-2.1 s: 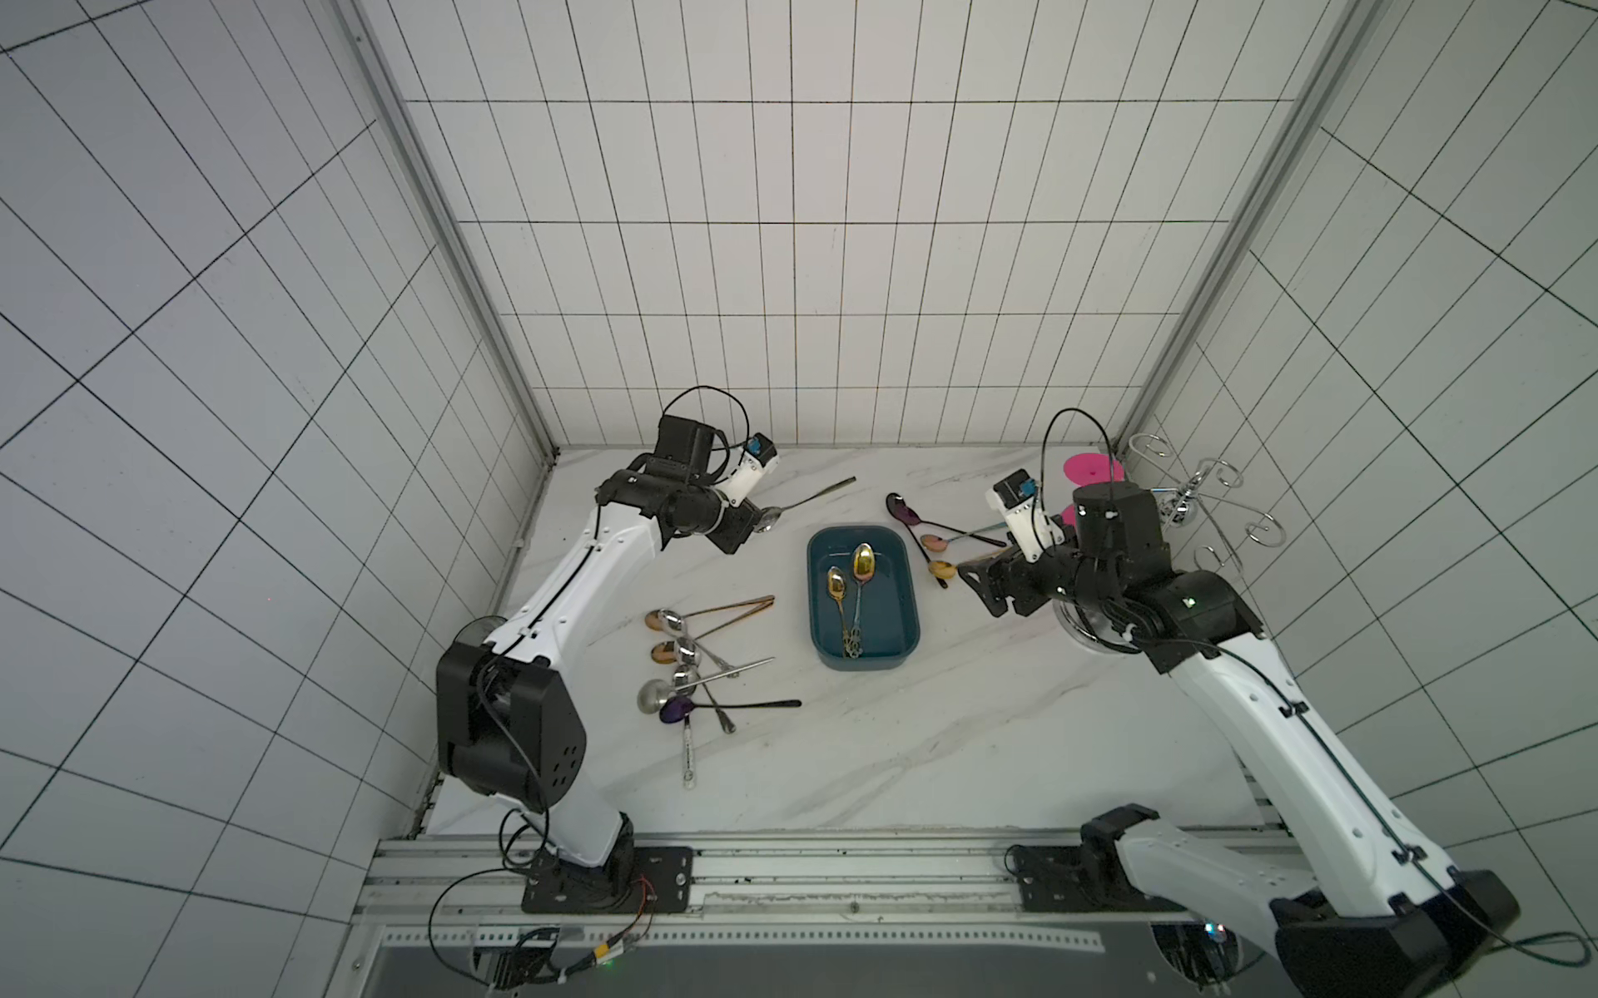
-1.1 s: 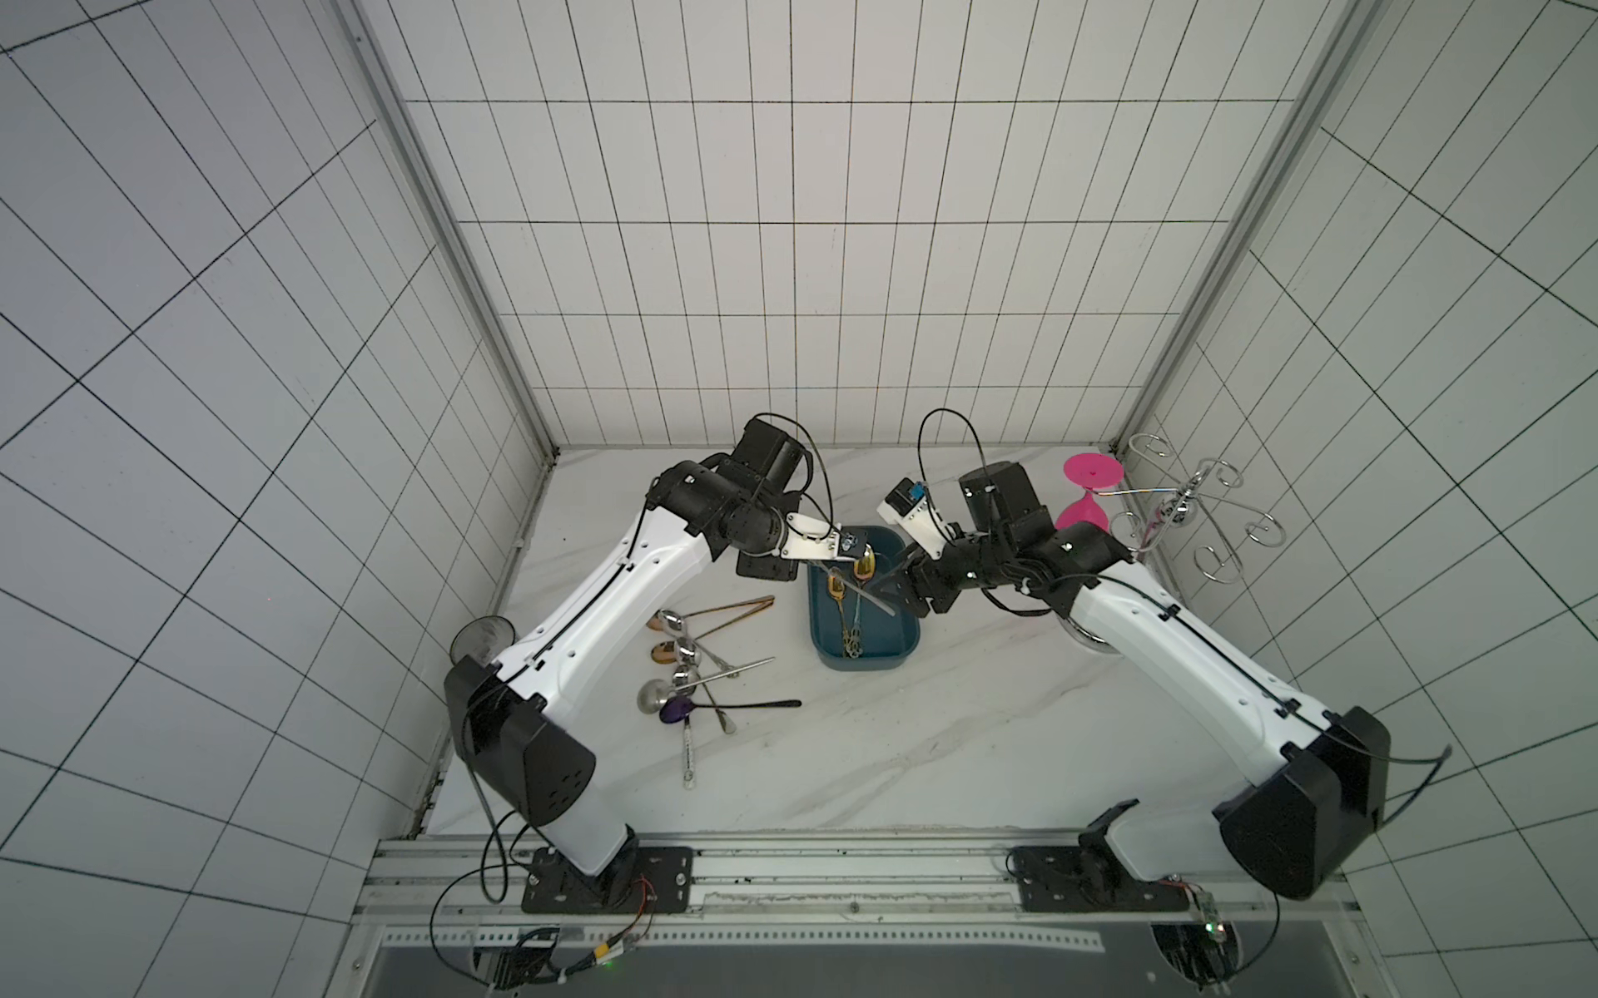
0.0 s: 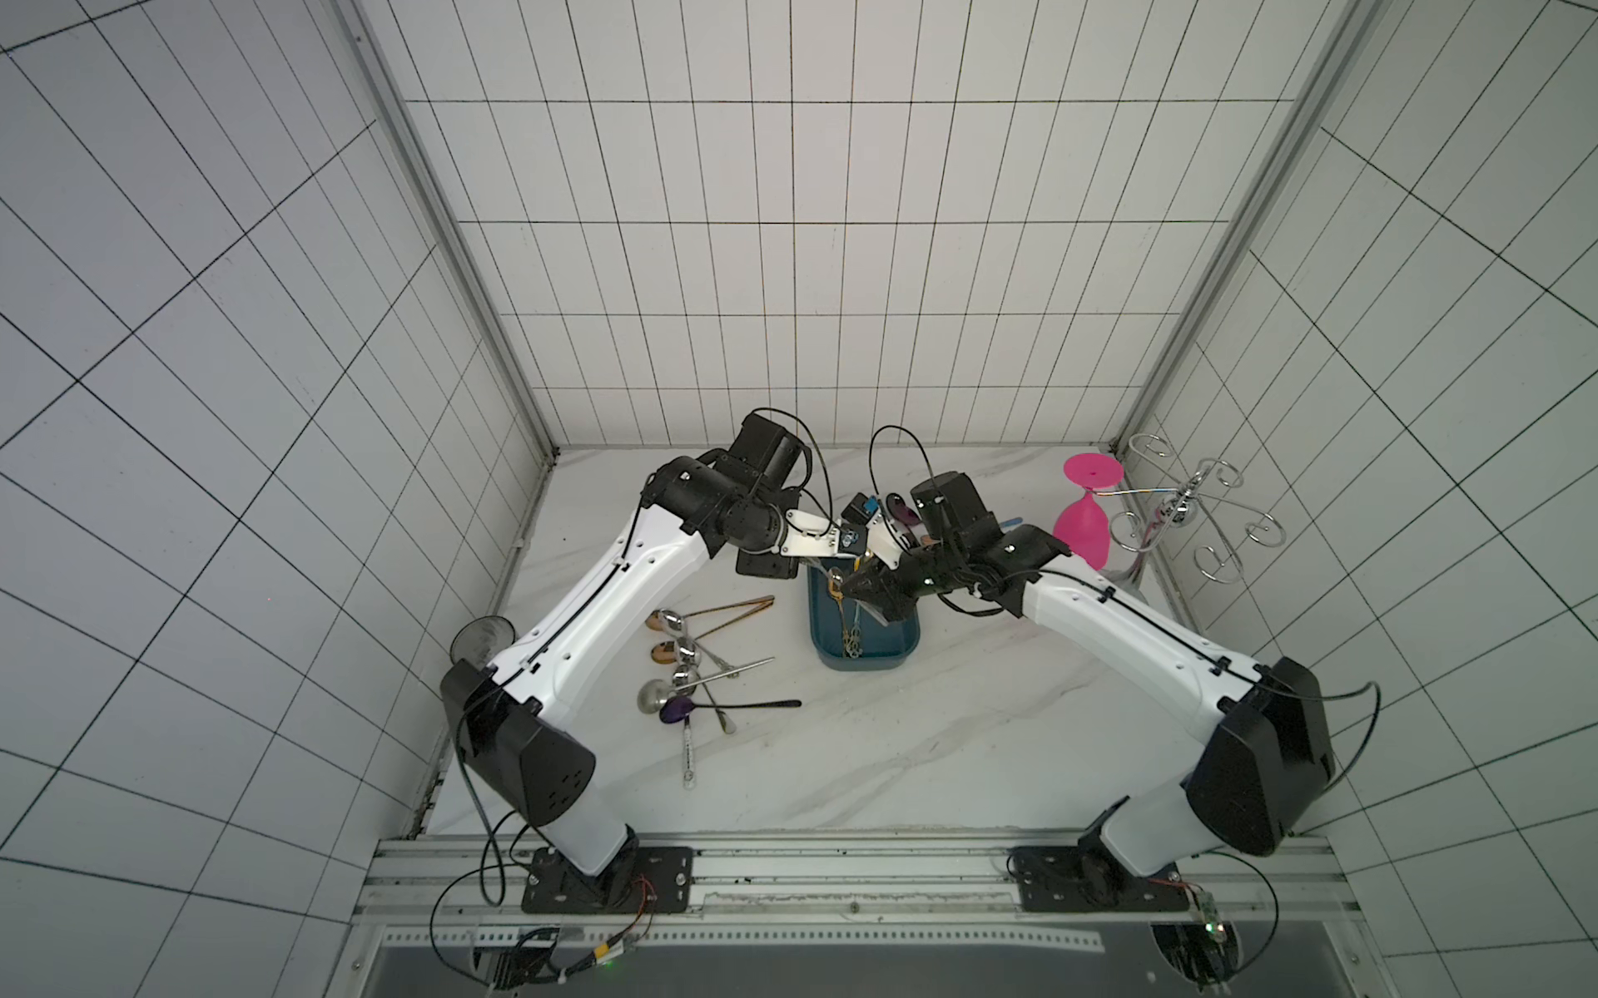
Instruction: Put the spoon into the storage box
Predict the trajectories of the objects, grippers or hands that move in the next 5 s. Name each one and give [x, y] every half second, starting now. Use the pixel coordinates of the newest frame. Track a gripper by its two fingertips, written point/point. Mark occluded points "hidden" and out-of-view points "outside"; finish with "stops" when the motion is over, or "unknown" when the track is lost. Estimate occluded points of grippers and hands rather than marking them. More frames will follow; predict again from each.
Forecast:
ornate silver spoon: [699, 644] [699, 644] [699, 644] [699, 644] [699, 644] [699, 644] [699, 644] [700, 644] [705, 640] [711, 615] [722, 574]
long copper spoon: [704, 611] [704, 611] [704, 611] [704, 611] [704, 611] [704, 611] [704, 611] [704, 611] [706, 604] [712, 576] [712, 576]
robot's left gripper: [799, 547]/[799, 548] [782, 507]/[787, 565] [693, 534]/[737, 578] [639, 576]/[691, 575] [645, 597]/[681, 587] [648, 615]/[675, 605] [657, 624]/[680, 614] [663, 622]/[684, 613] [676, 619]/[677, 618] [676, 589]/[677, 589] [683, 547]/[683, 547]
robot's right gripper: [843, 589]/[844, 588] [872, 589]/[873, 589] [870, 586]/[871, 587] [863, 595]/[873, 601] [885, 571]/[905, 578] [923, 563]/[963, 564] [941, 561]/[986, 558] [943, 562]/[993, 558] [945, 562]/[998, 558] [931, 565]/[978, 562] [859, 570]/[897, 556]

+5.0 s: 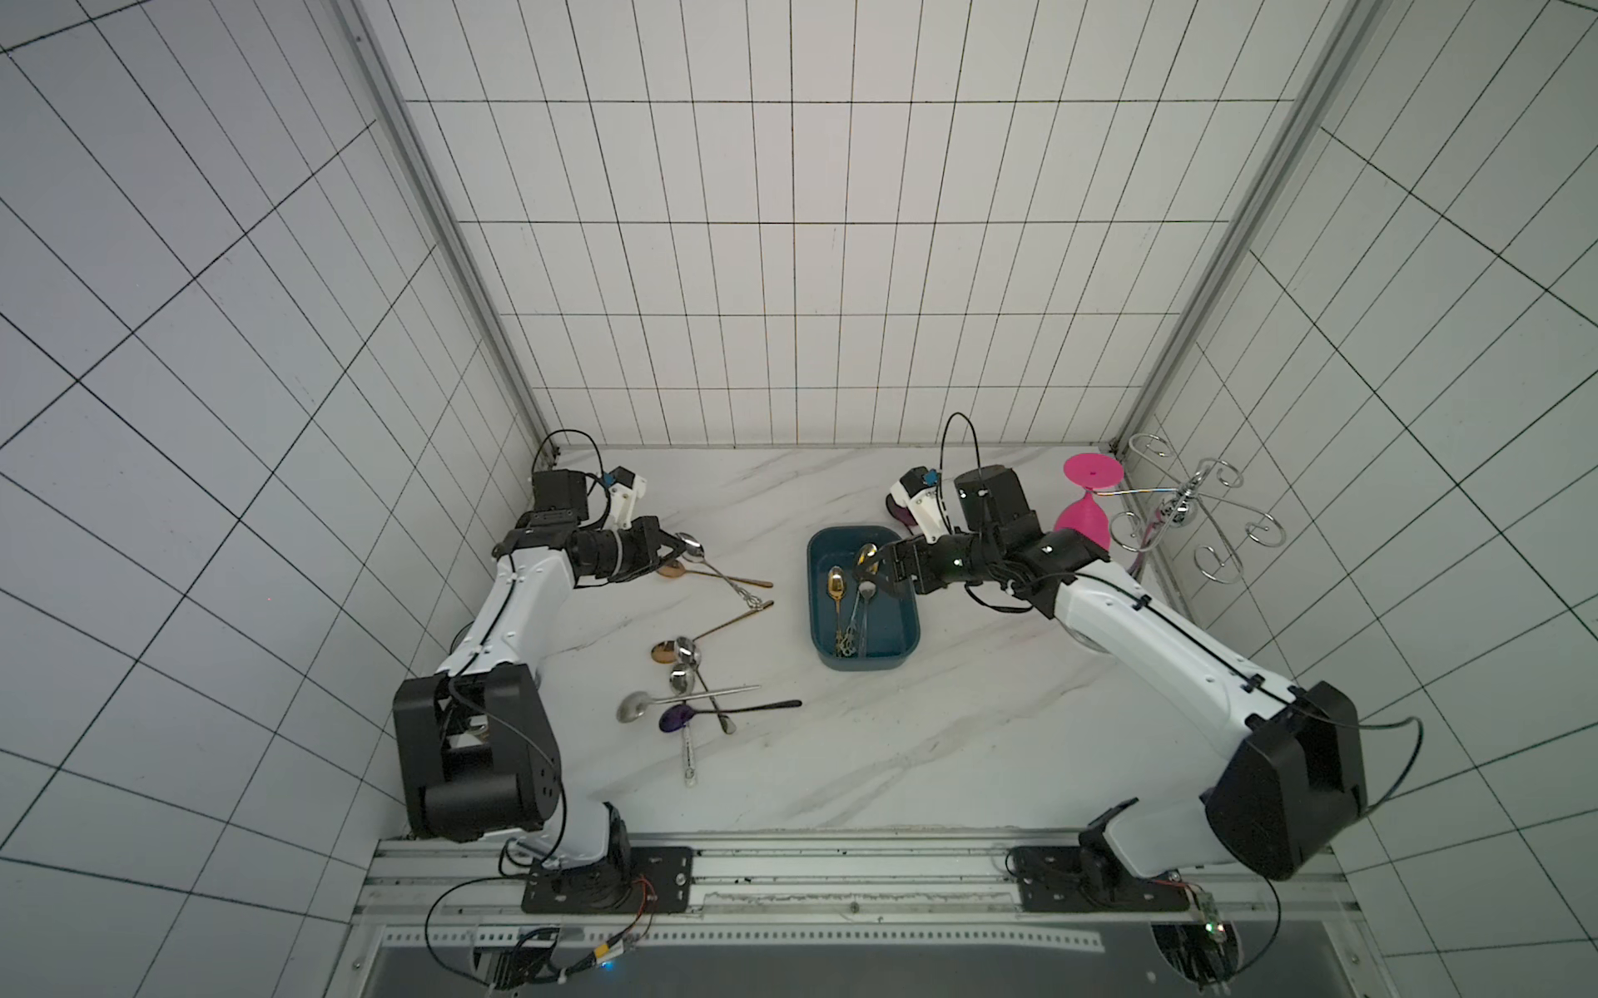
ornate silver spoon: [722, 574] [744, 574] [782, 599] [801, 597] [820, 594] [856, 584] [864, 581] [861, 614] stops
robot's left gripper: [683, 547]/[683, 547] [707, 544]/[707, 544] [754, 561]/[754, 561] [757, 560]/[758, 560] [740, 559]/[763, 557] [686, 559]/[724, 549] [639, 565]/[681, 545] [626, 568]/[669, 545] [626, 574]/[666, 548] [633, 579]/[667, 555] [650, 585]/[673, 566]
robot's right gripper: [859, 570]/[897, 556] [807, 579]/[835, 568] [776, 589]/[795, 585] [771, 596]/[772, 596] [799, 593]/[800, 593] [856, 577]/[857, 578] [855, 575]/[857, 576] [852, 571]/[867, 578] [874, 546]/[900, 552] [901, 547]/[944, 547] [928, 549]/[981, 544]

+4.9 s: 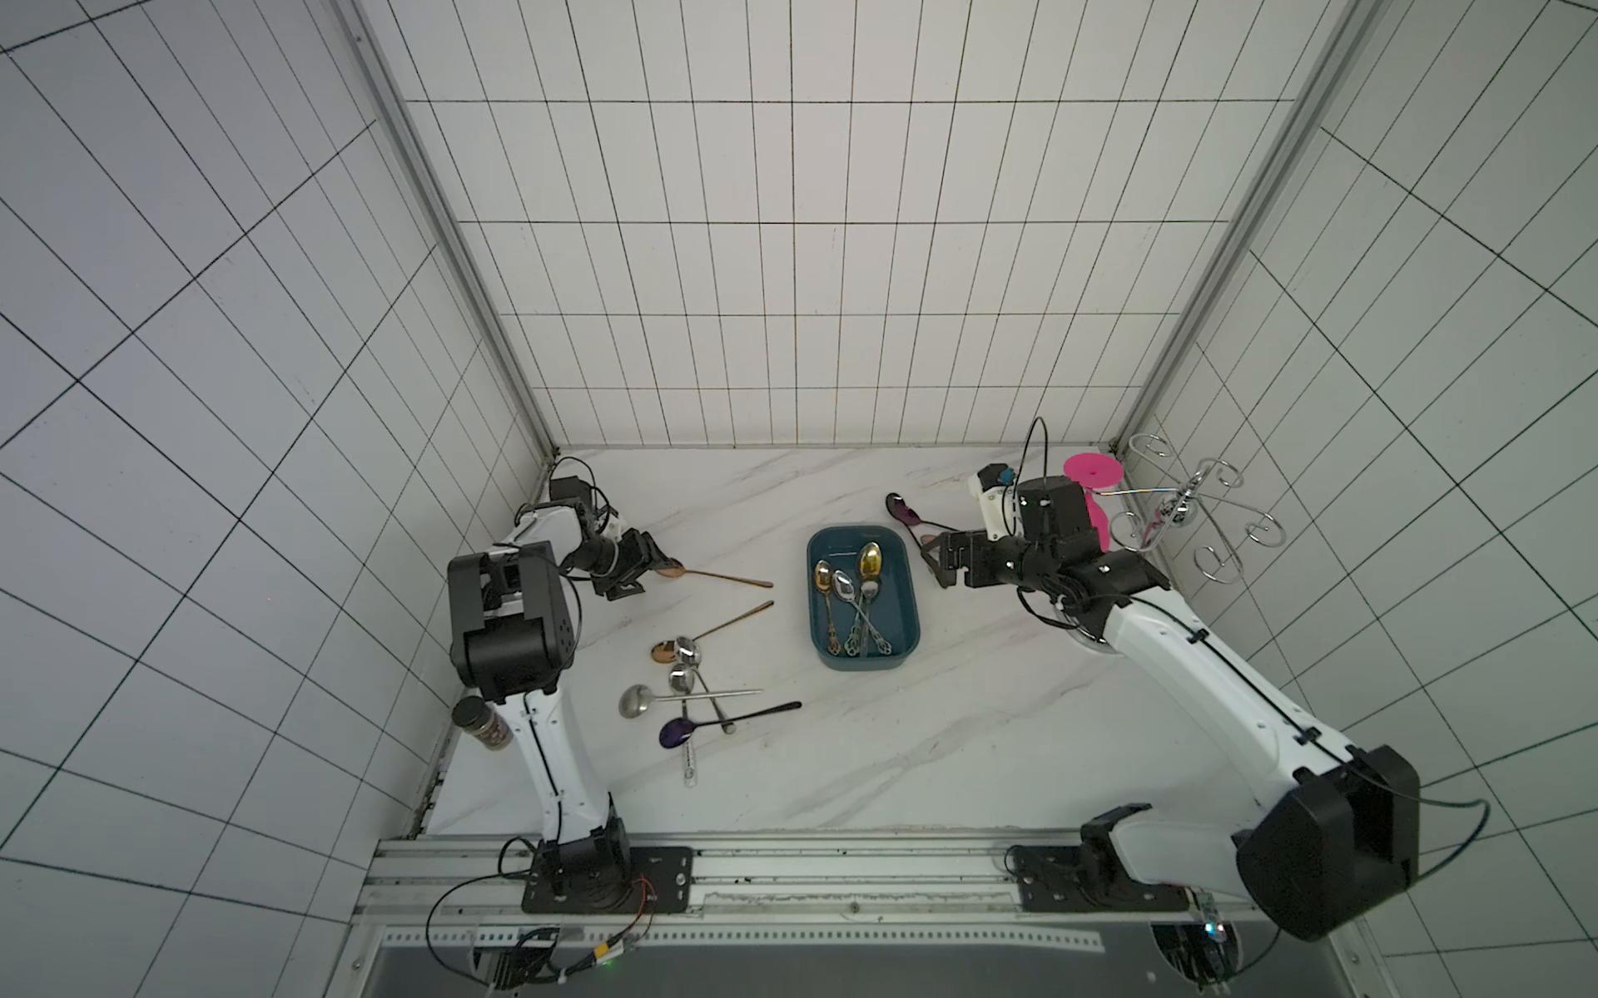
long copper spoon: [712, 576] [712, 576] [714, 576] [720, 571] [727, 566] [760, 550] [809, 585] [833, 608] [844, 619] [844, 616] [852, 604]
robot's left gripper: [646, 587]/[672, 567] [660, 576]/[677, 559] [667, 571]/[675, 563] [677, 566]/[678, 566] [679, 559]/[679, 558] [705, 525]/[705, 525] [769, 549]/[769, 549] [795, 564]/[795, 564] [800, 568]/[800, 568] [799, 567]/[800, 567] [765, 566]/[796, 573]
robot's right gripper: [922, 551]/[974, 546] [939, 552]/[993, 545] [942, 553]/[996, 547] [944, 552]/[998, 546] [934, 557]/[983, 552] [916, 560]/[959, 557] [874, 575]/[909, 573] [838, 600]/[869, 598] [819, 616]/[844, 613] [825, 621]/[826, 621] [848, 604]/[849, 604]

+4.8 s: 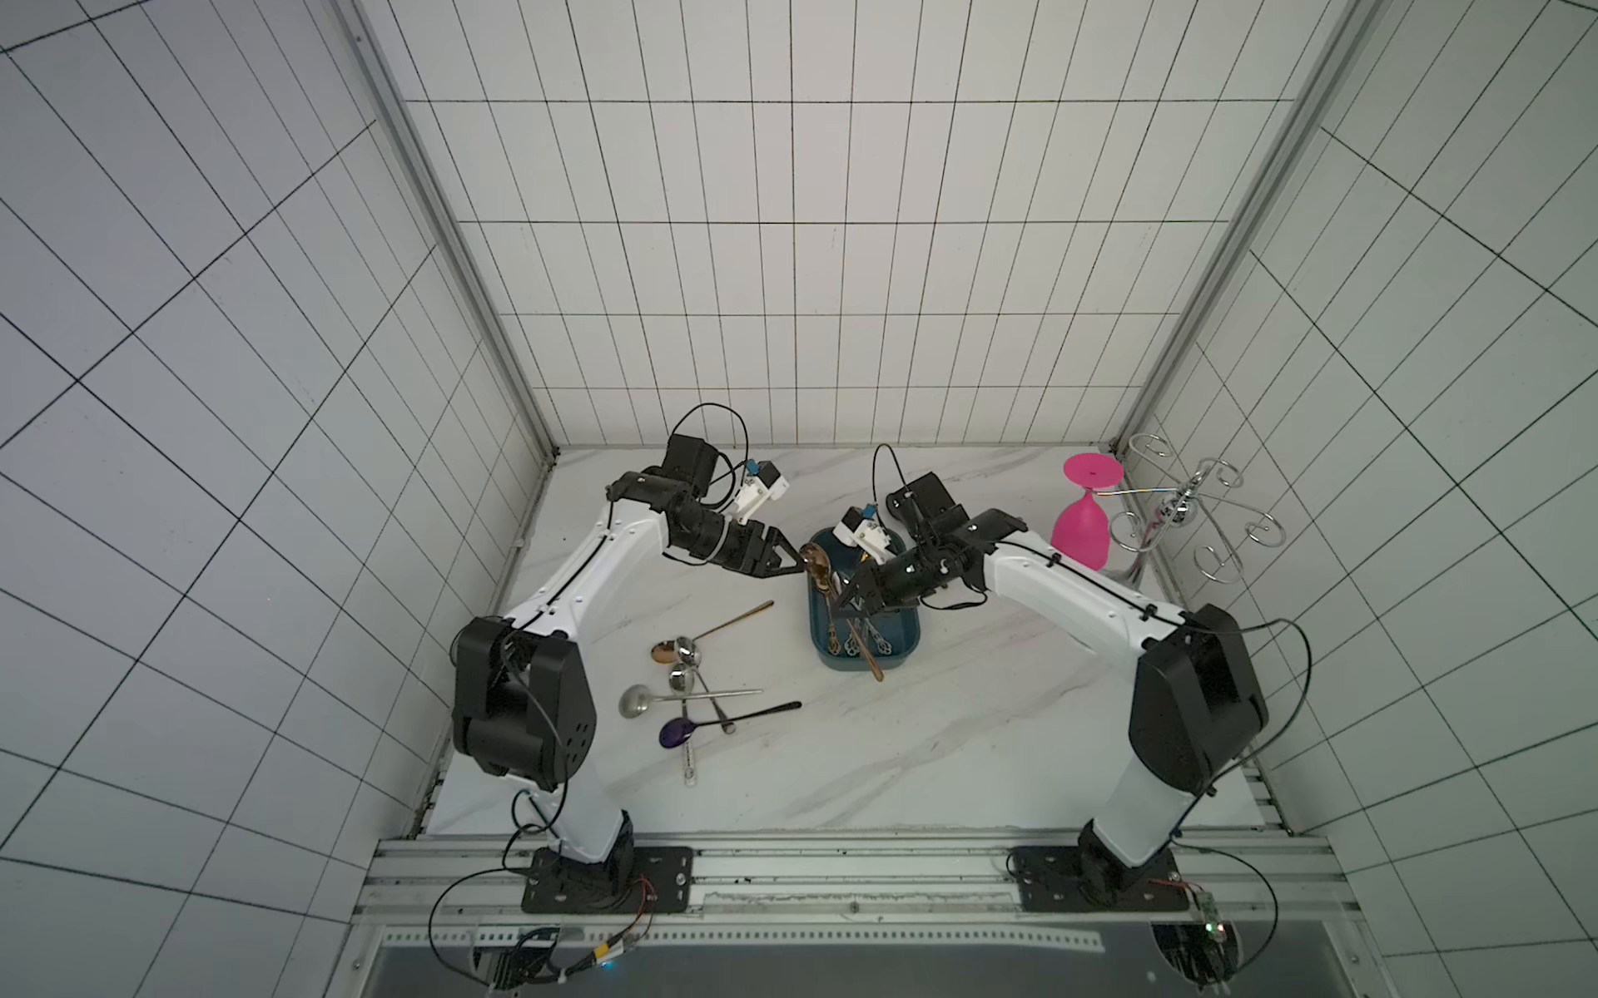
slender silver spoon: [704, 686] [704, 686] [704, 686] [704, 686] [704, 686] [704, 687] [705, 687] [706, 682] [707, 664] [723, 610] [768, 574]
long purple spoon: [724, 721] [724, 721] [724, 721] [724, 721] [724, 721] [724, 721] [724, 721] [727, 716] [747, 703] [780, 721] [789, 739]
robot's left gripper: [782, 563]/[804, 568] [728, 571]/[766, 580] [671, 587]/[716, 592] [658, 619]/[693, 623] [663, 636]/[689, 638] [679, 647]/[697, 649] [679, 650]/[697, 651] [693, 646]/[698, 646] [694, 621]/[694, 621] [702, 572]/[703, 572] [744, 516]/[745, 516]
robot's right gripper: [833, 613]/[834, 613] [854, 596]/[855, 596] [852, 598]/[856, 599] [858, 572]/[873, 575] [891, 553]/[930, 551] [923, 554]/[978, 542] [928, 558]/[984, 546] [927, 559]/[983, 547] [911, 563]/[958, 554] [860, 584]/[902, 574] [826, 576]/[860, 569]

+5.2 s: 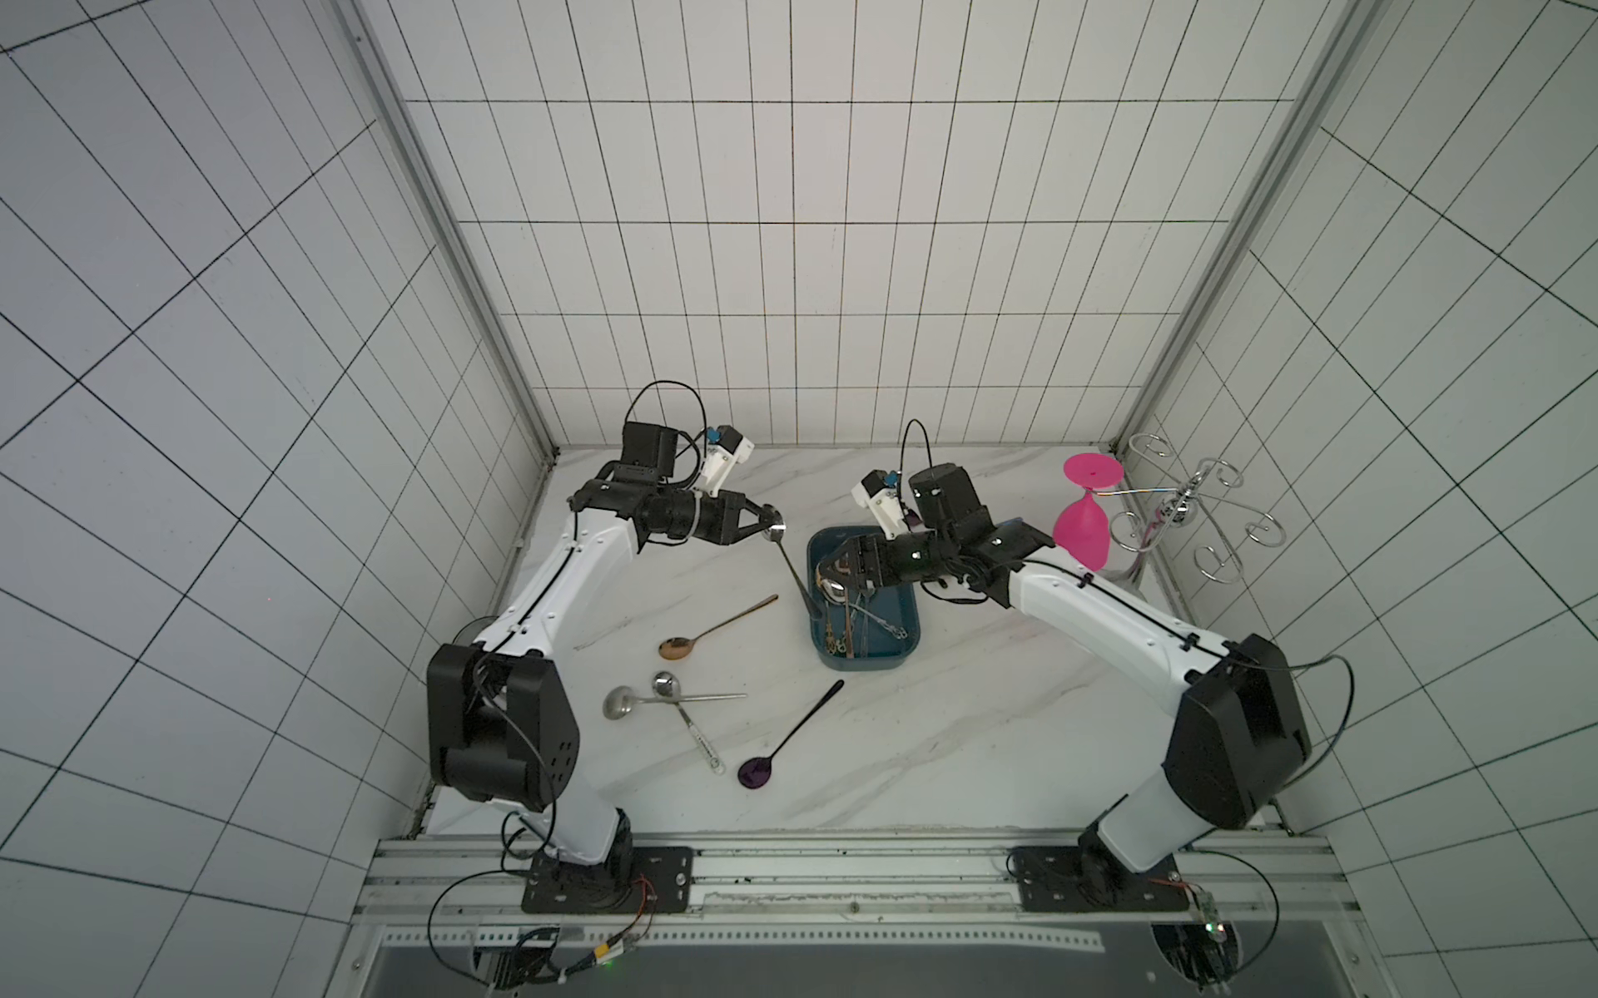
slender silver spoon: [791, 569] [822, 581] [824, 577] [828, 586] [851, 593] [856, 608] stops
robot's left gripper: [772, 520]/[773, 521] [804, 528]/[804, 529] [808, 518]/[808, 519] [799, 510]/[815, 519] [728, 513]/[767, 526] [685, 516]/[727, 521] [670, 511]/[713, 514] [655, 510]/[700, 511] [643, 510]/[689, 509] stops
robot's right gripper: [818, 571]/[849, 567] [807, 561]/[827, 562] [808, 559]/[813, 560] [814, 565]/[814, 565] [851, 582]/[853, 582] [860, 589]/[863, 590] [866, 586]/[882, 586] [833, 626]/[860, 597] [817, 703]/[818, 645] [801, 744]/[782, 692] [802, 746]/[786, 707]

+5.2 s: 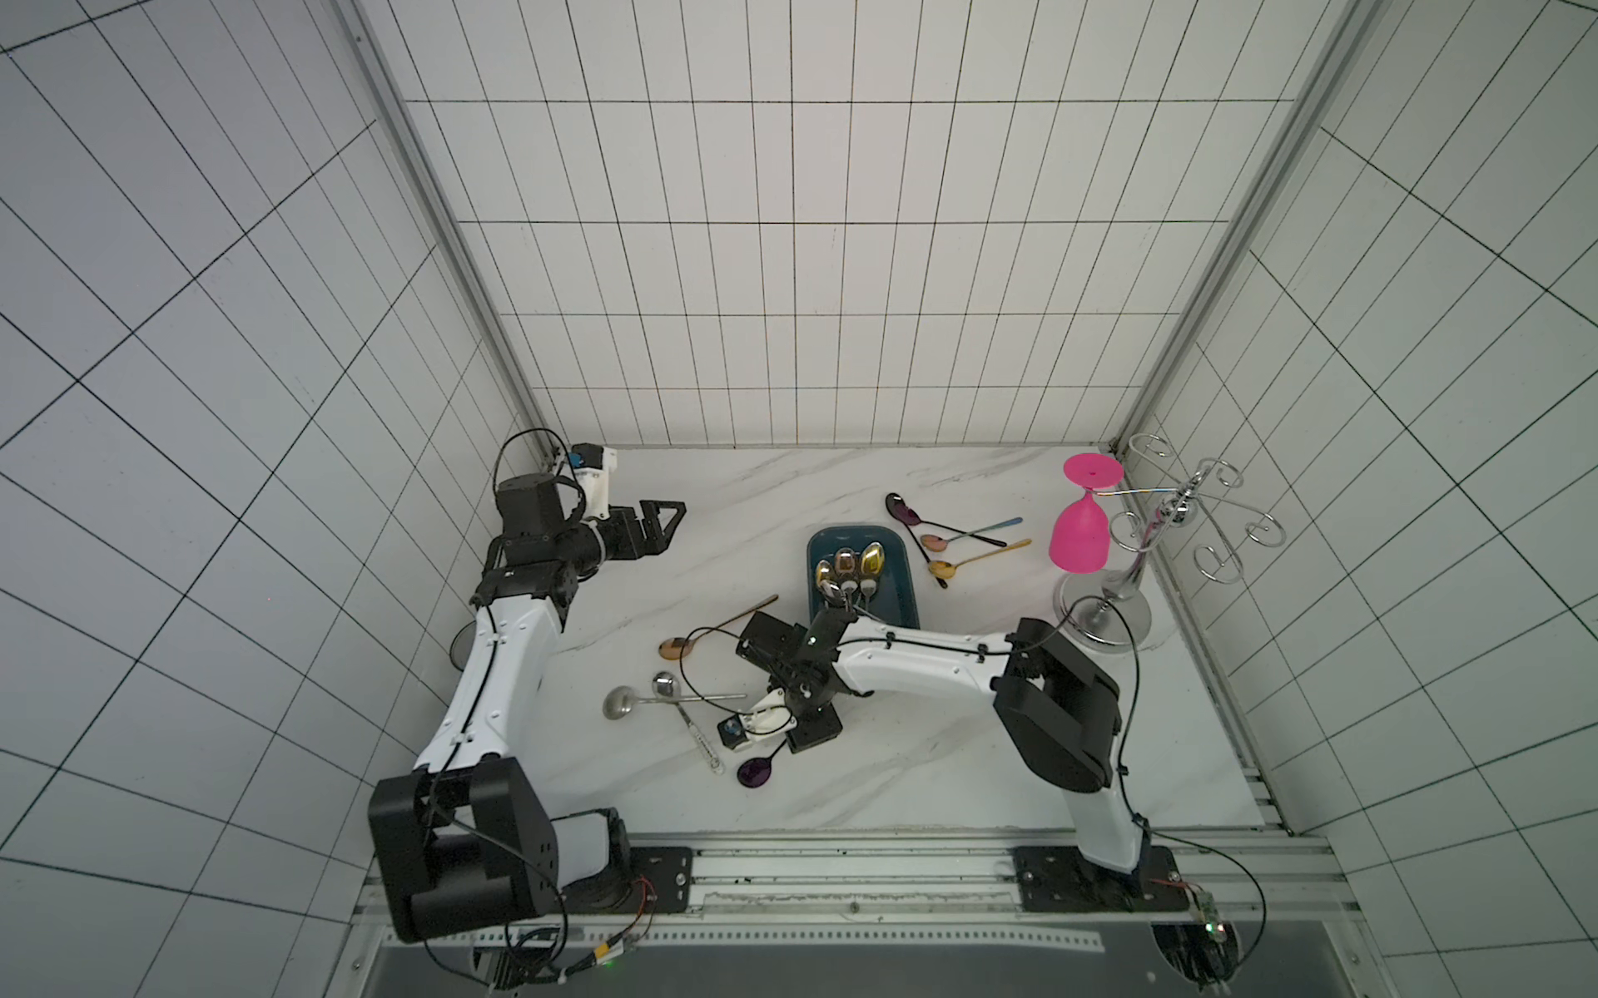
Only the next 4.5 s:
long purple spoon: [789, 739] [789, 739] [795, 739] [808, 727] [833, 677] [857, 604] [879, 582] [884, 597] stops
robot's left gripper: [634, 511]/[681, 507] [633, 510]/[680, 506] [631, 511]/[678, 506] [628, 511]/[675, 505] [622, 512]/[670, 504] [617, 512]/[665, 503] [617, 512]/[665, 503] [617, 514]/[665, 504] [610, 529]/[660, 522] [612, 582]/[664, 576]
robot's right gripper: [799, 750]/[785, 717] [795, 746]/[787, 726] [797, 740]/[794, 734] [806, 732]/[805, 729] [821, 694]/[820, 693] [827, 598]/[827, 597] [870, 558]/[872, 557] [881, 575]/[883, 574] [883, 571]/[902, 569] [908, 559]/[948, 555]

